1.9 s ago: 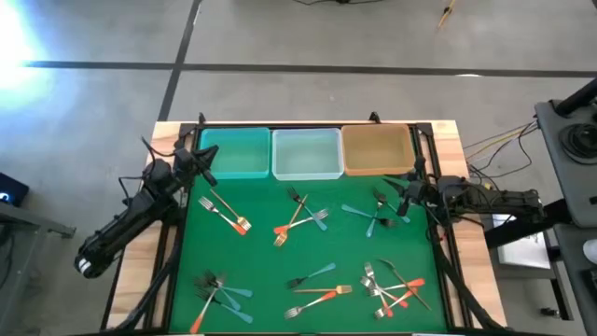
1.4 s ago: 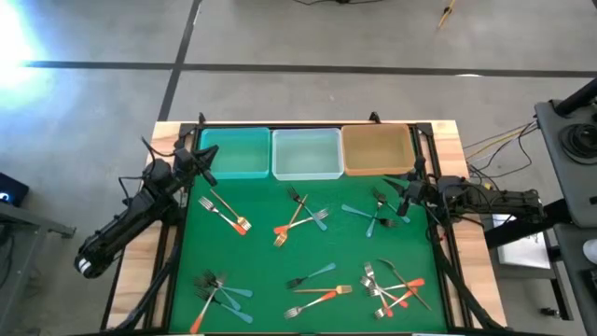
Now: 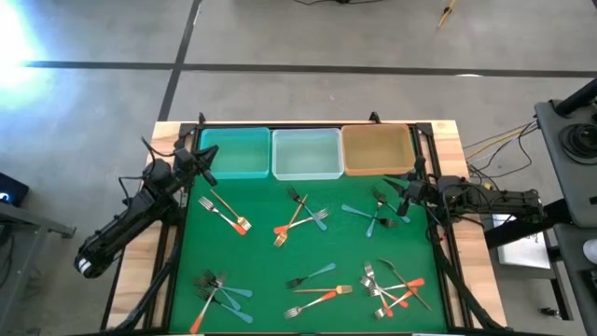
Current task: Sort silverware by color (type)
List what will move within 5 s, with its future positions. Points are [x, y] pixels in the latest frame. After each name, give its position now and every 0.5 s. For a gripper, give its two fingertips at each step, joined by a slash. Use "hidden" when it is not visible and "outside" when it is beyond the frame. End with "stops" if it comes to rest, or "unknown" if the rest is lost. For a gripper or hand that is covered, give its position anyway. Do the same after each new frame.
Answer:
robot's right gripper: [380, 181]/[381, 178] [381, 177]/[382, 174] [379, 182]/[380, 180] [381, 196]/[383, 195] [389, 194]/[391, 193] [377, 211]/[379, 211] [378, 215]/[380, 215] [373, 212]/[375, 212] [370, 211]/[372, 211] [372, 211]/[377, 211] [377, 209]/[382, 210]

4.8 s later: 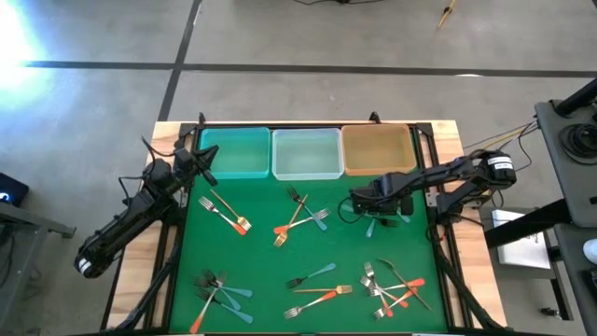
blue-handled black fork: [375, 217] [376, 215] [377, 212] [378, 205] [389, 168] [394, 139] [390, 142] [388, 146] stops
robot's right gripper: [376, 211]/[382, 211] [378, 208]/[380, 208] [378, 207]/[378, 207] [376, 197]/[376, 197] [389, 162]/[389, 162] [395, 131]/[395, 131] [389, 132]/[392, 131] [378, 137]/[386, 132] [374, 189]/[381, 186] [379, 206]/[386, 201] [380, 204]/[385, 200]

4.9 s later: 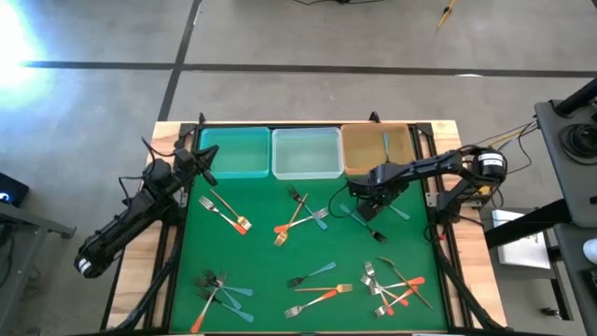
blue-handled black fork: [389, 204] [383, 208] [382, 188] [390, 143] hidden hidden [357, 151] stops
blue-handled black fork: [307, 209] [307, 209] [307, 209] [307, 209] [307, 209] [307, 209] [307, 209] [307, 209] [307, 209] [306, 206] [315, 193]
robot's right gripper: [379, 205]/[385, 200] [380, 203]/[381, 203] [376, 182]/[376, 182] [385, 125]/[385, 125] [378, 130]/[380, 127] [353, 154]/[358, 150] [328, 183]/[332, 179] [313, 204]/[317, 200] [308, 212]/[313, 208] [308, 207]/[309, 206] [307, 200]/[307, 200]

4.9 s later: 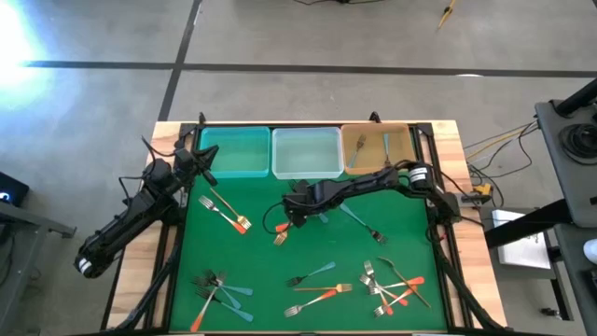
blue-handled black fork: [308, 202] [345, 160] [377, 141] [382, 155] [378, 164] stops
orange-handled silver fork: [302, 218] [302, 218] [302, 218] [302, 218] [302, 218] [302, 218] [302, 218] [302, 218] [303, 215] [321, 207] [323, 191]
robot's right gripper: [309, 202]/[309, 201] [341, 164]/[341, 164] [385, 132]/[385, 132] [391, 139]/[394, 136] [376, 150]/[381, 146] [323, 200]/[326, 192] [310, 221]/[309, 213] [308, 219]/[308, 212] [310, 214]/[310, 214] [332, 214]/[332, 214] [334, 188]/[334, 188]

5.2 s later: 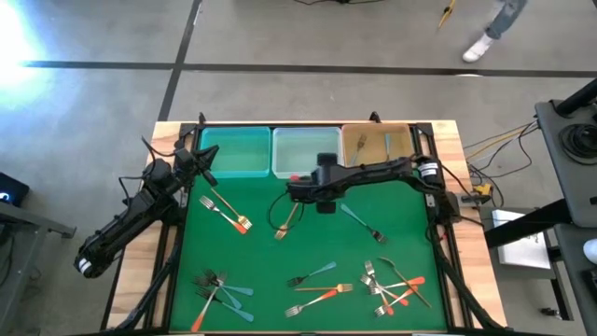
blue-handled black fork: [363, 223] [363, 223] [363, 223] [363, 223] [363, 223] [363, 223] [363, 223] [361, 226] [361, 220] [369, 189] [380, 153]
orange-handled silver fork: [318, 183] [305, 141] [308, 146] stops
robot's right gripper: [325, 177]/[325, 177] [309, 146]/[310, 145] [317, 160]/[318, 158] [333, 199]/[334, 198] [347, 217]/[355, 209] [355, 225]/[365, 218] [358, 229]/[366, 221] [356, 228]/[359, 225] [362, 223]/[362, 223] [379, 169]/[379, 169] [383, 145]/[385, 143]

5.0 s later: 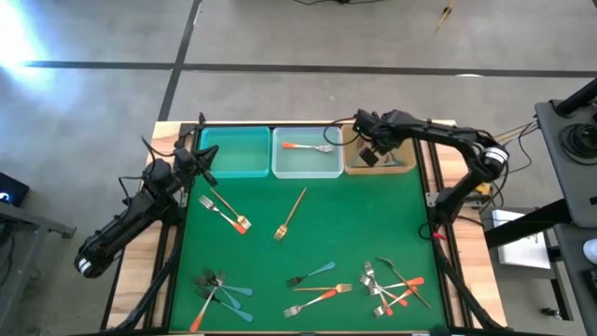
gold fork: [406, 281] [406, 281] [406, 281] [406, 281] [406, 281] [406, 281] [401, 282] [387, 255] [370, 221] [360, 209] [352, 211]
robot's right gripper: [383, 145]/[385, 143] [382, 166]/[390, 161] [381, 220]/[391, 215] [381, 255]/[392, 250] [385, 270]/[396, 264] [390, 265]/[399, 260] [392, 258]/[392, 258] [378, 240]/[378, 240] [358, 204]/[358, 204] [352, 201]/[352, 201] [342, 203]/[342, 203]

